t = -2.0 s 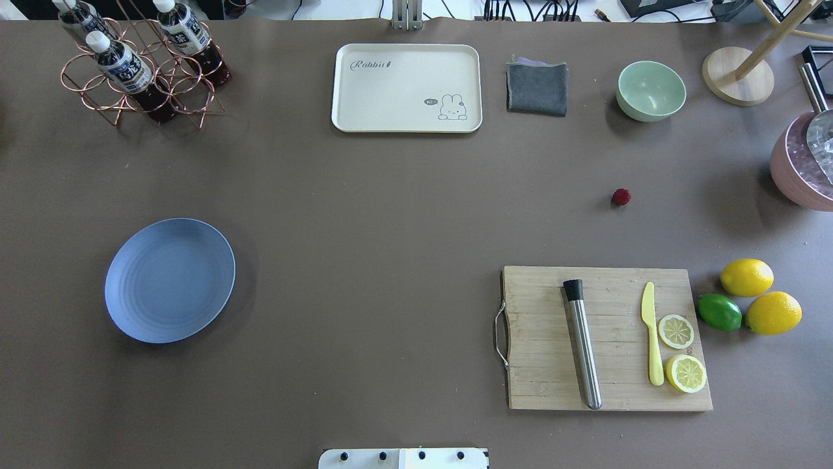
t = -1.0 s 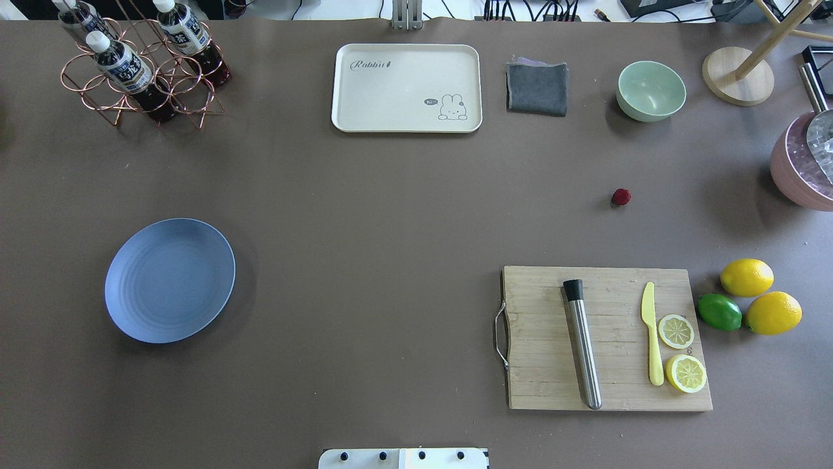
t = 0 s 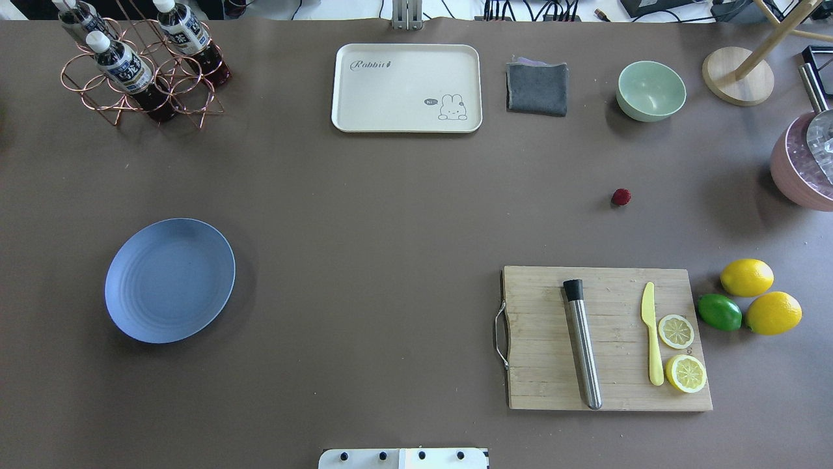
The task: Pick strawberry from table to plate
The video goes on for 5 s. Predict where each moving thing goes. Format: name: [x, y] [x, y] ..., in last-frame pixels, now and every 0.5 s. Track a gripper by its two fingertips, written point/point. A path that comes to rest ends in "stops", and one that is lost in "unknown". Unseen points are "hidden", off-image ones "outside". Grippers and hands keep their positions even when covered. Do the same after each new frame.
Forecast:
blue plate: [171, 280] [171, 280] [171, 280] [171, 280] [171, 280] [173, 279] [192, 274] [235, 261] [309, 238] [383, 214] [396, 214]
robot's left gripper: outside outside outside [40, 197]/[77, 206] [99, 240]/[134, 249] [115, 254]/[143, 262] [140, 260]/[143, 261] [188, 233]/[190, 233] [297, 206]/[299, 206] [339, 201]/[341, 201] [339, 207]/[356, 208]
robot's right gripper: outside outside [823, 139]/outside [799, 141]/outside [778, 148]/outside [778, 148]/[832, 135] [778, 148]/[832, 134] [778, 147]/[832, 134] [776, 149]/[831, 135] [773, 151]/[827, 138] [768, 151]/[823, 138]

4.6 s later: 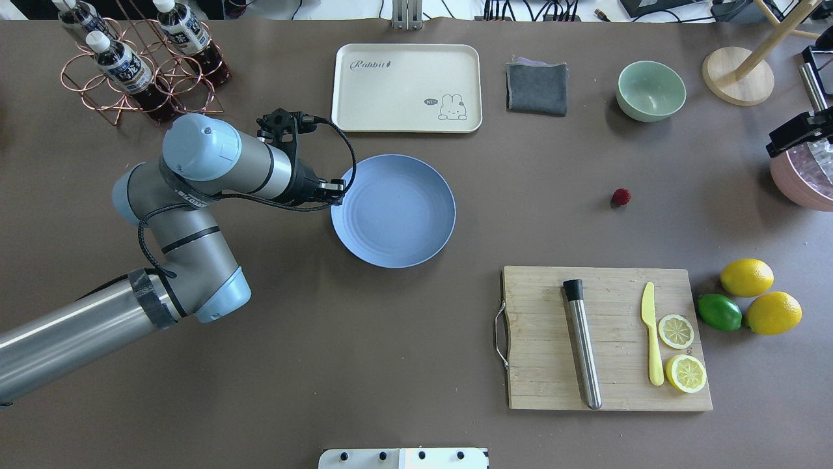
red strawberry: [621, 197] [621, 197] [621, 197] [621, 197] [621, 197] [621, 197] [620, 197] [620, 197] [580, 193] [534, 189] [488, 185]
robot's left gripper: [340, 201]/[342, 201] [336, 208]/[358, 208] [253, 182]/[293, 188] [80, 148]/[122, 164] outside outside outside outside outside outside outside
robot's right gripper: [772, 151]/[827, 138] [766, 151]/[820, 137] [701, 150]/[755, 141] [647, 163]/[701, 157] [620, 165]/[667, 162] [608, 177]/[648, 176] [603, 188]/[636, 186] [601, 193]/[629, 192] [599, 194]/[614, 194] [557, 178]/[573, 179] [481, 180]/[496, 185]

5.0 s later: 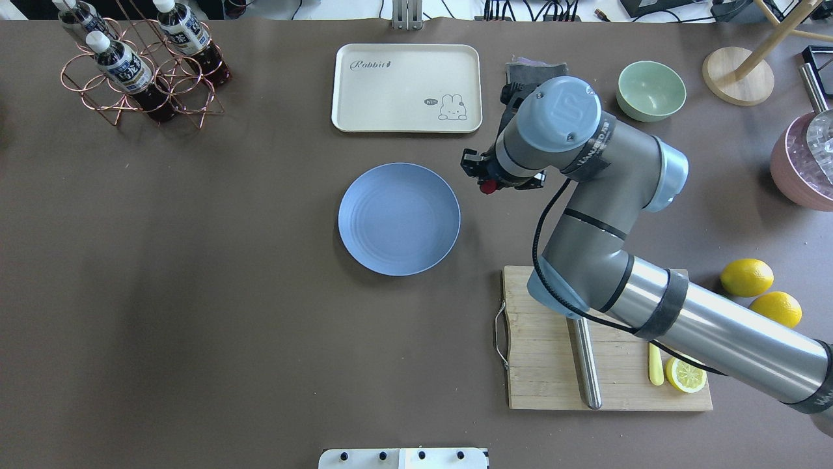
red strawberry: [488, 185] hidden hidden hidden hidden hidden [404, 223] stops
robot's right gripper: [481, 180]/[496, 185] [418, 203]/[433, 208] [397, 217]/[412, 222] [399, 221]/[414, 225] [396, 216]/[421, 222] [388, 195]/[434, 207] [412, 157]/[459, 168] [490, 130]/[541, 136] [610, 96]/[666, 91] [752, 103]/[809, 97] outside

